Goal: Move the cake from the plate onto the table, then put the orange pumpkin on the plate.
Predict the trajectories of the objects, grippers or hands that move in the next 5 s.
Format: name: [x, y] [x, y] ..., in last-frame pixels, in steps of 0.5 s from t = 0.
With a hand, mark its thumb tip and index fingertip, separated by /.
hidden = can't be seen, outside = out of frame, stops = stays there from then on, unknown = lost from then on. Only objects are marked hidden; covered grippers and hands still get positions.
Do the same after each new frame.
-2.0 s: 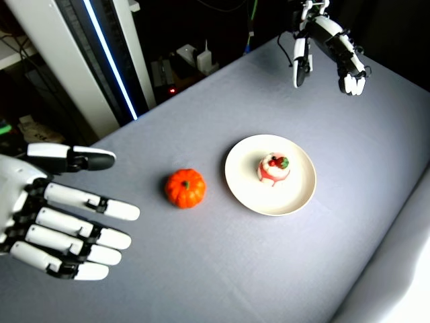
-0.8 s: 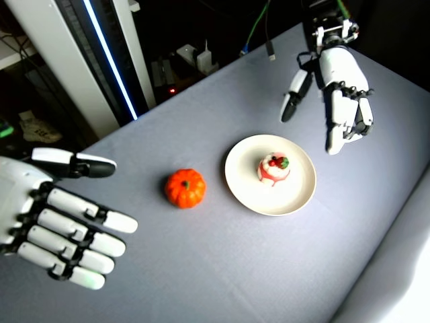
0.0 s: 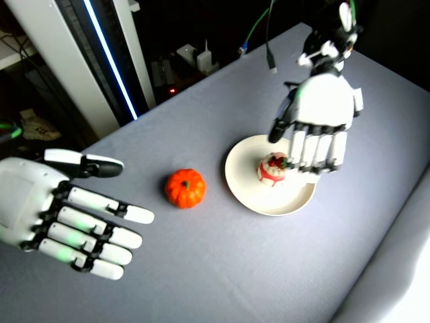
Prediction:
small strawberry cake: [273, 169] [275, 167] [287, 155] [305, 133] [314, 117] [311, 111] [301, 120] [304, 122] [307, 125] stops
left robot hand: [121, 168]/[152, 217] [119, 170]/[149, 220] [119, 169]/[150, 218] [120, 168]/[152, 216] [121, 167]/[153, 215] [123, 167]/[155, 214] [120, 167]/[150, 217] [125, 161]/[164, 208] [130, 155]/[177, 199] [144, 160]/[200, 199] [160, 172]/[218, 204]
right robot hand: [272, 140]/[290, 177] [269, 152]/[279, 188] [279, 146]/[291, 171] [294, 128]/[311, 148] [301, 115]/[321, 132] [298, 110]/[317, 125] [290, 116]/[308, 133] [296, 97]/[346, 112] [302, 79]/[383, 91] [307, 65]/[399, 76] [304, 65]/[386, 80]

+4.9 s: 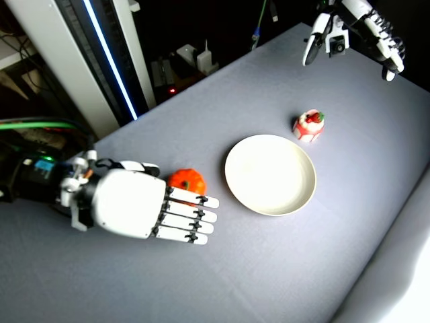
orange pumpkin: [185, 188] [187, 186] [197, 170] [185, 159] [185, 159] [185, 159] [185, 159] [185, 159] [188, 164] [188, 166] [188, 168]
left robot hand: [159, 171]/[217, 203] [168, 177]/[221, 205] [180, 176]/[212, 189] [171, 178]/[197, 191] [155, 168]/[220, 194] [148, 146]/[215, 149] [155, 129]/[212, 122] [166, 132]/[200, 122] [172, 135]/[190, 128] stops
right robot hand: [305, 64]/[388, 79] [301, 68]/[380, 84] [302, 77]/[369, 92] [301, 79]/[370, 94] [298, 78]/[382, 89] [294, 77]/[374, 91] [295, 77]/[359, 94] [292, 76]/[359, 94] [294, 77]/[363, 95] [291, 75]/[367, 94] [291, 76]/[372, 92]

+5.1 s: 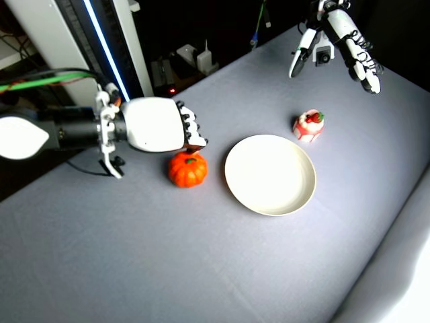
left robot hand: [173, 133]/[189, 126] [168, 133]/[189, 127] [167, 136]/[197, 136] [165, 133]/[211, 130] [165, 124]/[228, 114] [165, 139]/[227, 134] [166, 154]/[225, 153] [168, 164]/[223, 166] [171, 166]/[221, 172] [169, 165]/[213, 179] [168, 165]/[212, 178]
right robot hand: [291, 76]/[373, 92] [290, 77]/[370, 93] [290, 77]/[368, 93] [289, 78]/[367, 93] [288, 79]/[366, 94] stops

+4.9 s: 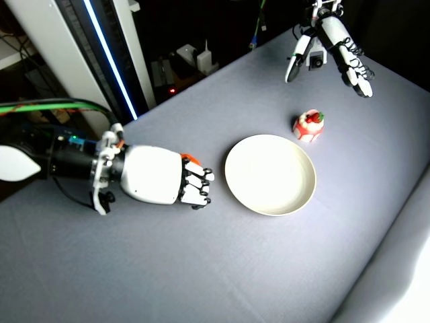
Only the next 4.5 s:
orange pumpkin: [183, 172] [183, 172] [181, 172] [176, 175] hidden hidden hidden hidden hidden [264, 190]
left robot hand: [168, 165]/[212, 178] [167, 164]/[211, 178] [166, 165]/[208, 178] [160, 167]/[204, 181] [177, 158]/[221, 166] [225, 155]/[263, 158] [253, 161]/[292, 163] [262, 163]/[304, 165] [262, 163]/[307, 164] [263, 162]/[310, 162]
right robot hand: [287, 81]/[365, 96] [285, 80]/[363, 97] [286, 81]/[363, 98] [286, 81]/[362, 98] [285, 83]/[360, 99] [283, 86]/[353, 105] [284, 90]/[357, 110] [285, 93]/[357, 112] [284, 94]/[354, 114] [284, 95]/[351, 115]

